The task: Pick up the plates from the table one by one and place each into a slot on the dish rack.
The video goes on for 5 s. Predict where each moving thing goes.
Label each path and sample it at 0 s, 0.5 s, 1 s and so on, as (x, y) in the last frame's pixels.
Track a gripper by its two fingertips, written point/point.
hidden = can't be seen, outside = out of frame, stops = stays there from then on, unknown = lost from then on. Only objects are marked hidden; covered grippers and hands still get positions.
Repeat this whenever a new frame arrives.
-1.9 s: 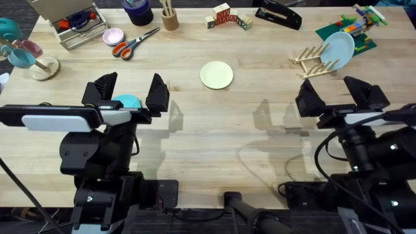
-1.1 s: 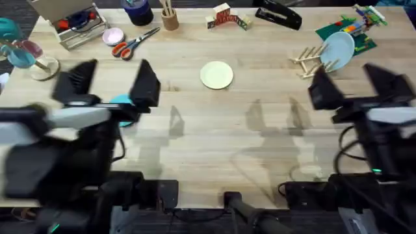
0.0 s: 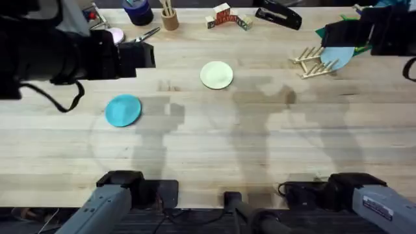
robot's left gripper: (97, 61)/(141, 58) (121, 66)/(122, 66) (108, 79)/(108, 79) (102, 101)/(102, 101) (102, 104)/(102, 104) (102, 107)/(102, 107) (109, 112)/(109, 112) stops
robot's right gripper: (329, 40)/(372, 40) (329, 40)/(372, 40) (329, 39)/(372, 39) (329, 37)/(373, 37) (330, 36)/(373, 36) (330, 36)/(373, 36) (330, 36)/(373, 36) (330, 36)/(373, 36) (279, 36)/(308, 38) (203, 51)/(228, 49) (164, 72)/(187, 71)

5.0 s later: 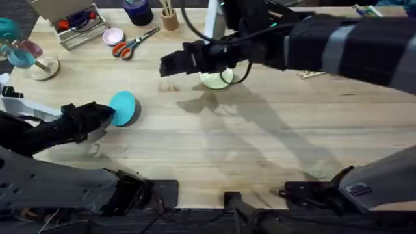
teal plate: (122, 109) (122, 109) (122, 109) (122, 109) (120, 109) (118, 110) (138, 91) (177, 53) (236, 38) (299, 30) (335, 19)
robot's left gripper: (110, 110)/(110, 110) (110, 110)/(110, 110) (110, 110)/(110, 110) (110, 110)/(110, 110) (110, 110)/(110, 110) (107, 109)/(107, 109) (104, 106)/(104, 106) (123, 78)/(123, 78) (158, 47)/(158, 47) (191, 56)/(193, 57) (174, 50)/(212, 69)
robot's right gripper: (164, 72)/(187, 71) (141, 87)/(165, 87) (113, 95)/(141, 94) (114, 102)/(141, 100) (112, 106)/(131, 104) (125, 109)/(125, 109) (143, 93)/(143, 93) (186, 51)/(186, 51) (252, 31)/(252, 31) (313, 28)/(313, 28) (361, 19)/(361, 19)

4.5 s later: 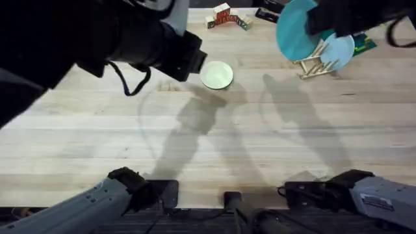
teal plate: (299, 30) (335, 19) (371, 9) (398, 1) (389, 6) (361, 23) (358, 27) (348, 33) (343, 38) (341, 42) (339, 45)
robot's left gripper: (191, 56)/(193, 57) (174, 50)/(212, 69) stops
robot's right gripper: (313, 28)/(313, 28) (361, 19)/(361, 19) outside outside outside (376, 19)/(376, 19) (370, 23)/(370, 23) (359, 31)/(359, 31) (354, 35)/(354, 35) (352, 38)/(352, 38) (347, 44)/(347, 44)

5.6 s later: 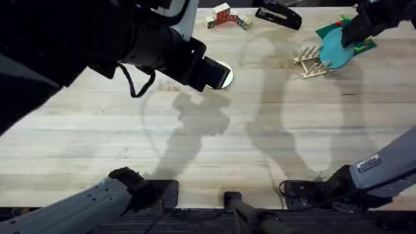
robot's left gripper: (176, 52)/(212, 70) (176, 52)/(212, 70) (176, 52)/(212, 70) (179, 44)/(216, 62) (181, 45)/(215, 59) (185, 39)/(185, 39) (203, 40)/(203, 40) (206, 58)/(206, 58) (212, 66)/(212, 66) (209, 72)/(209, 72) (210, 73)/(211, 73)
robot's right gripper: (347, 44)/(347, 44) (345, 44)/(348, 44) (352, 33)/(357, 32) (380, 11)/(406, 5) (330, 22)/(377, 9) (310, 21)/(350, 16) (310, 24)/(349, 19) (309, 24)/(349, 19) (309, 24)/(349, 19) (309, 26)/(348, 20) (304, 30)/(342, 25)

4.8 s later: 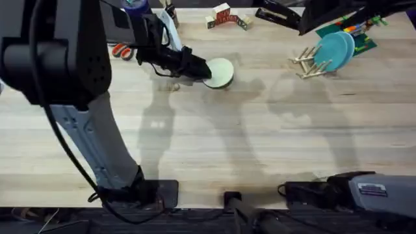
pale yellow plate: (218, 73) (218, 72) (218, 72) (218, 72) (218, 72) (218, 72) (218, 72) (218, 71) (218, 70) (227, 69) (271, 60)
robot's left gripper: (210, 73)/(210, 73) (210, 73)/(211, 73) (210, 73)/(211, 73) (210, 73)/(211, 73) (211, 73)/(211, 73) (211, 73)/(211, 73) (211, 73)/(211, 73) (211, 73)/(211, 73) (210, 73)/(210, 73) (206, 70)/(206, 70) (203, 61)/(204, 61)
robot's right gripper: (304, 29)/(342, 25) (304, 31)/(341, 26) (279, 27)/(310, 29) (254, 34)/(281, 38) (235, 39)/(259, 44) (228, 53)/(250, 60) (217, 54)/(238, 63) (215, 65)/(227, 69) (223, 66)/(223, 66) (231, 65)/(231, 65) (275, 55)/(275, 55)

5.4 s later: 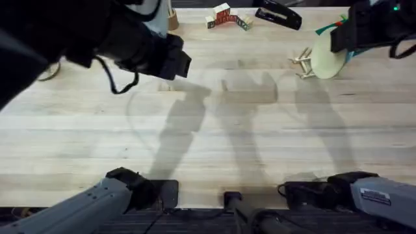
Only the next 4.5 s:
pale yellow plate: (329, 53) (378, 18) (397, 6) (395, 8) (389, 14) (372, 27) (356, 35) (347, 37) (336, 44) (330, 48)
robot's left gripper: (173, 66)/(178, 67) (150, 59)/(190, 67) stops
robot's right gripper: (339, 49)/(339, 49) (393, 6)/(393, 6) outside outside outside (380, 19)/(380, 19) (364, 29)/(364, 29) (353, 31)/(353, 31) (341, 39)/(341, 39) (337, 43)/(337, 43)

